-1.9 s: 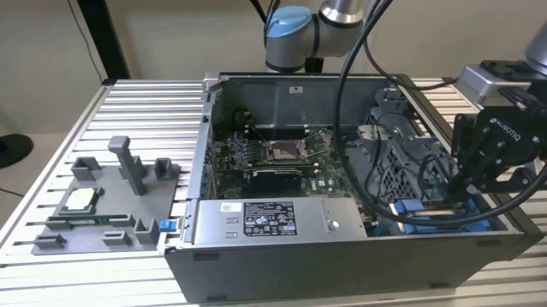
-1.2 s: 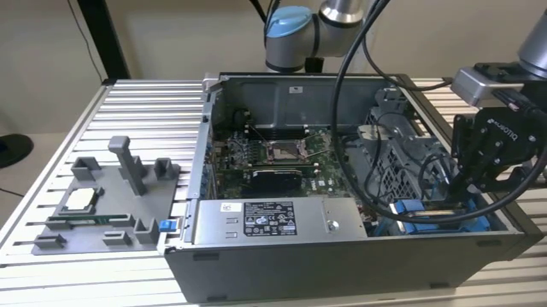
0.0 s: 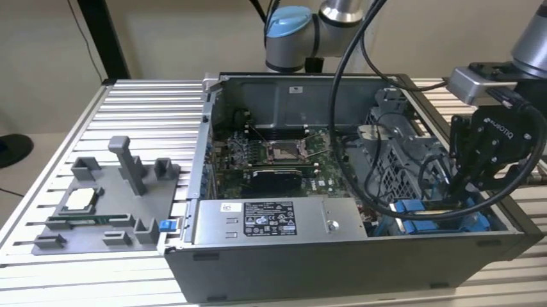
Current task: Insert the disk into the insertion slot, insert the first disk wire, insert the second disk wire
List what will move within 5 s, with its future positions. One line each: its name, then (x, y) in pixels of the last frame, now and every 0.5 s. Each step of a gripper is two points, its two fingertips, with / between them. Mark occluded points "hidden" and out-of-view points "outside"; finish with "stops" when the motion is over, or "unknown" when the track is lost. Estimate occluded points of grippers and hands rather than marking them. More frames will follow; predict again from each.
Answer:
gripper: (456, 194)/(456, 194) (462, 186)/(462, 186) (454, 149)/(497, 195) (455, 149)/(497, 196) (454, 147)/(495, 196) (456, 147)/(496, 198) (457, 147)/(497, 199) (454, 148)/(493, 201) (454, 148)/(493, 201) (455, 151)/(495, 205) (452, 152)/(493, 206)

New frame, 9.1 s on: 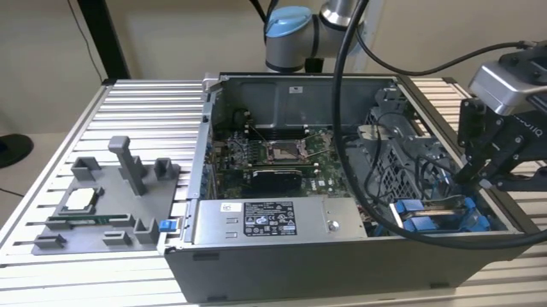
gripper: (449, 153)/(495, 208) (449, 152)/(494, 207) (447, 151)/(492, 206) (452, 161)/(480, 196) (460, 180)/(460, 180) (462, 183)/(462, 183) (461, 188)/(461, 188) (459, 192)/(459, 192) (456, 195)/(456, 195) stops

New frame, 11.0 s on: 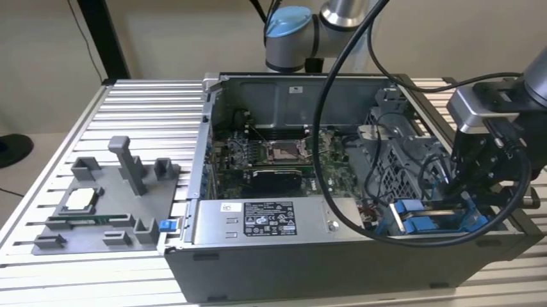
gripper: (452, 196)/(452, 196) (452, 196)/(452, 196) (450, 198)/(450, 198) (448, 200)/(448, 200) (448, 200)/(448, 200) (448, 200)/(448, 200) (448, 200)/(448, 200) (451, 196)/(451, 196) (455, 191)/(455, 191) (461, 183)/(461, 183) (467, 176)/(467, 176)

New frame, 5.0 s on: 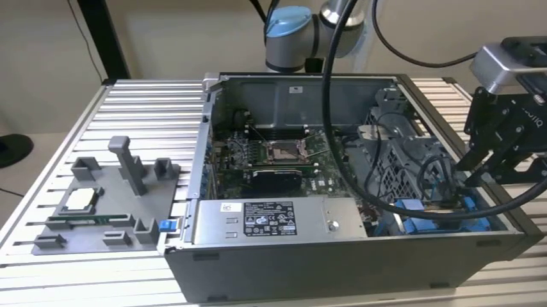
gripper: (467, 176)/(467, 176) (467, 175)/(467, 175) (467, 175)/(467, 175) (467, 175)/(467, 175) (470, 175)/(470, 175) (473, 174)/(473, 174) (473, 177)/(473, 177) (473, 181)/(473, 181) (470, 184)/(470, 184) (460, 156)/(490, 210) (459, 157)/(489, 211)

